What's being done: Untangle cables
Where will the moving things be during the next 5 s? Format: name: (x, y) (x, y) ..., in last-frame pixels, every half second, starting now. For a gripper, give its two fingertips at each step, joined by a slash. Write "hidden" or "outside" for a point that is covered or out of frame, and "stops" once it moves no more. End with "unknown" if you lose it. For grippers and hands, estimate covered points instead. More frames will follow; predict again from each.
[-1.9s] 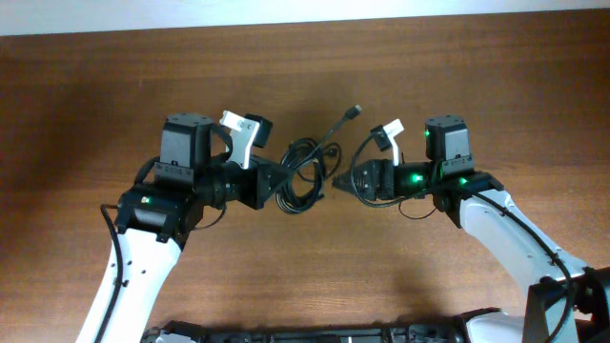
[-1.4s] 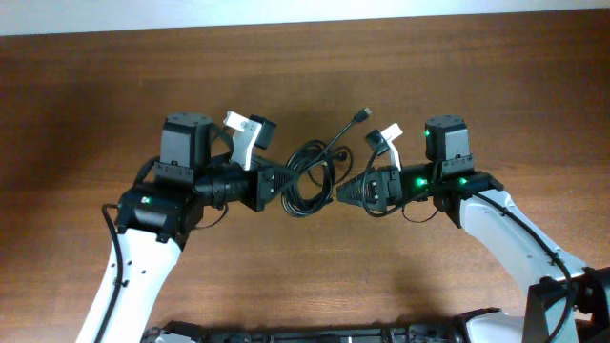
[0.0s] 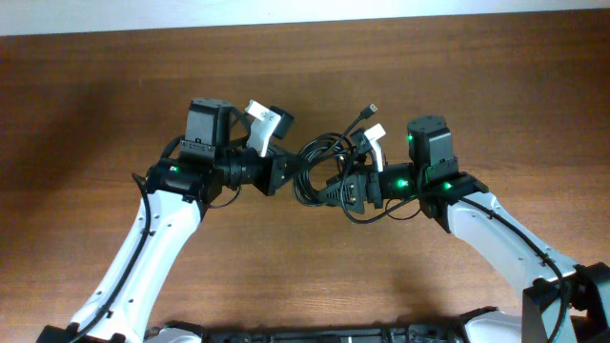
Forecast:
black cable bundle: (325, 167) (325, 169) (319, 168) (311, 162) (311, 161) (312, 161) (312, 156) (316, 149) (296, 150) (290, 150) (279, 175)
robot's left gripper: (304, 163)/(305, 164) (304, 167)/(305, 167) (301, 167)/(302, 167) (283, 158)/(284, 158) (289, 160)/(290, 161) (293, 158)/(294, 159) (271, 152)/(293, 163) (255, 166)/(290, 152) (280, 181)/(299, 166) (274, 168)/(279, 165) (254, 184)/(259, 184)
robot's right gripper: (320, 196)/(327, 184) (320, 195)/(328, 184) (327, 186)/(336, 176) (327, 181)/(336, 171) (329, 168)/(331, 166) (330, 168)/(330, 168) (328, 171)/(328, 171) (336, 159)/(336, 159) (315, 159)/(315, 159) (317, 175)/(327, 181) (313, 200)/(331, 195)

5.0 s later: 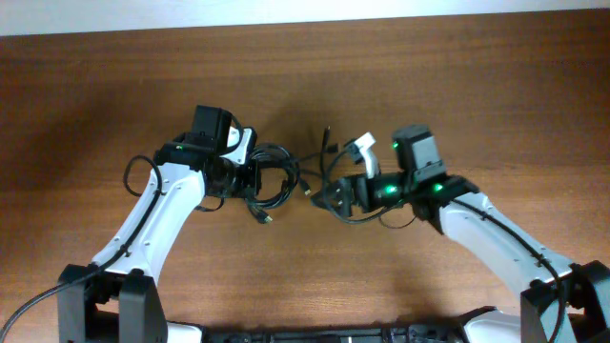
black cable bundle: (279, 175) (295, 196) (305, 191) (313, 179) (321, 167) (319, 162) (317, 163) (315, 171) (308, 175) (297, 176) (292, 181)
robot's left gripper: (254, 184)/(259, 184) (271, 196)/(275, 198) (295, 182)/(298, 185) (284, 172)/(297, 180) (248, 163)/(274, 144) (267, 183)/(286, 157) (305, 187)/(315, 166) (313, 173)/(313, 172) (296, 171)/(297, 171) (270, 171)/(270, 171) (266, 172)/(267, 172)
robot's right gripper: (313, 200)/(331, 195) (337, 164)/(346, 146) (316, 184)/(325, 175) (319, 177)/(319, 177) (324, 150)/(325, 150) (319, 142)/(319, 142) (318, 143)/(318, 143) (317, 145)/(317, 145) (319, 158)/(319, 158) (319, 162)/(329, 169) (326, 172)/(340, 178)

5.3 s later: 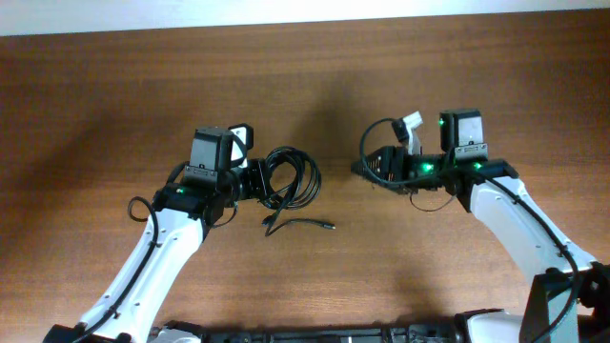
black cable bundle: (291, 182) (285, 174) (281, 169) (275, 166) (272, 159) (272, 156) (273, 157) (295, 154) (301, 156) (303, 156) (290, 143)
robot's left gripper: (266, 172)/(266, 172) (259, 161)/(259, 160) (262, 162)/(263, 162) (245, 158)/(246, 157) (240, 154)/(241, 154) (241, 154)/(242, 154) (242, 150)/(243, 150) (270, 145)/(271, 145) (303, 153)/(303, 153) (281, 140)/(282, 140) (264, 133)/(264, 133)
robot's right gripper: (352, 170)/(363, 176) (351, 178)/(369, 175) (346, 178)/(372, 174) (300, 181)/(318, 178) (268, 172)/(283, 180) (274, 194)/(274, 194) (290, 189)/(290, 189) (291, 165)/(291, 165) (303, 150)/(312, 158) (310, 151)/(329, 166) (301, 179)/(325, 182)

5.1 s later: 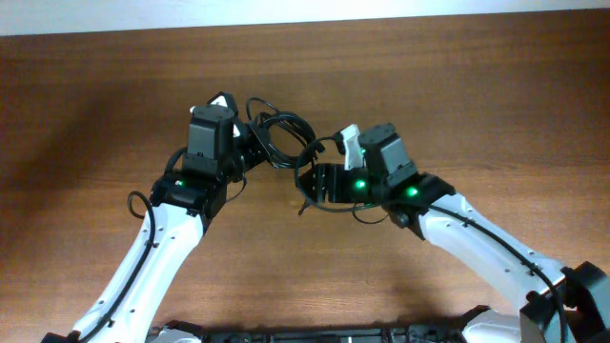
black cable bundle: (287, 140) (294, 140) (300, 148) (323, 147) (322, 151) (309, 142) (295, 134) (291, 135) (313, 146) (321, 147) (320, 144)
robot's left gripper: (264, 133)/(264, 133) (271, 133)/(271, 132) (282, 139)/(283, 139) (308, 140)/(308, 140) (300, 142)/(301, 142) (263, 125)/(263, 124) (266, 126)/(266, 126) (266, 129)/(267, 129) (295, 142)/(296, 142) (299, 142)/(300, 142) (304, 144)/(305, 144)
robot's right gripper: (299, 183)/(321, 184) (312, 183)/(312, 183) (311, 162)/(311, 162) (319, 156)/(319, 156) (312, 148)/(330, 156) (317, 196)/(350, 186) (316, 183)/(319, 182) (313, 182)/(313, 182) (310, 145)/(310, 145) (309, 139)/(309, 139) (326, 146)/(326, 146)

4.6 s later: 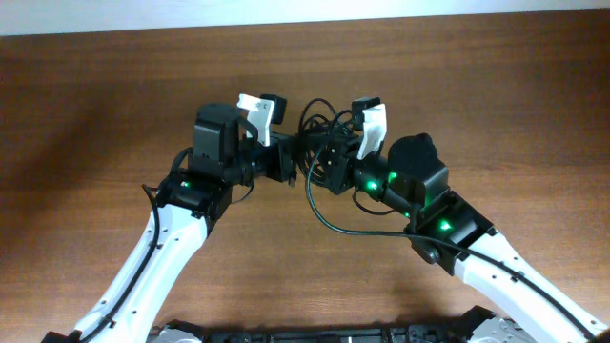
black cable bundle: (323, 147) (319, 144) (315, 138) (312, 136) (308, 134) (304, 115) (301, 95) (299, 85) (303, 92) (305, 102) (301, 102)
robot's left gripper: (307, 144)/(307, 144) (304, 138)/(304, 138) (307, 130)/(308, 130) (277, 121)/(278, 120) (272, 127)/(272, 126) (255, 103)/(255, 103) (255, 85)/(254, 84) (258, 84)/(258, 84) (266, 102)/(266, 101) (272, 99)/(271, 98) (280, 102)/(279, 102)
robot's right gripper: (310, 138)/(310, 138) (325, 148)/(325, 148) (303, 155)/(340, 151) (357, 164)/(396, 168) (308, 196)/(345, 174) (292, 178)/(334, 166) (329, 132)/(350, 161) (330, 107)/(337, 145) (334, 99)/(334, 133) (320, 117)/(323, 148) (315, 133)/(315, 134)

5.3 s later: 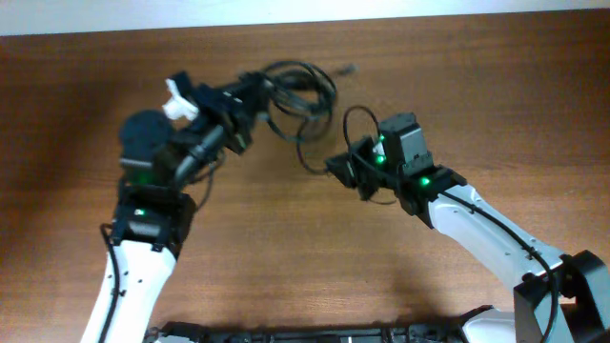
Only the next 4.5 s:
black cable bundle: (299, 102) (245, 107) (268, 144) (293, 156) (310, 162) (327, 167) (325, 161) (322, 156) (320, 160) (317, 166)
robot's left gripper: (252, 79)/(252, 78) (207, 97)/(207, 96) (232, 133)/(232, 132) (279, 163)/(280, 163) (308, 173)/(308, 173) (297, 166)/(328, 179) (271, 209)/(297, 172) (301, 203)/(324, 165) (308, 212)/(328, 173) (310, 202)/(318, 184)
robot's right gripper: (331, 167)/(331, 168) (359, 163)/(366, 170) (341, 160)/(365, 181) (358, 158)/(377, 164) (339, 182)/(346, 175) (344, 173)/(344, 173) (354, 165)/(354, 165) (343, 171)/(343, 172) (335, 171)/(335, 171) (330, 180)/(330, 181)

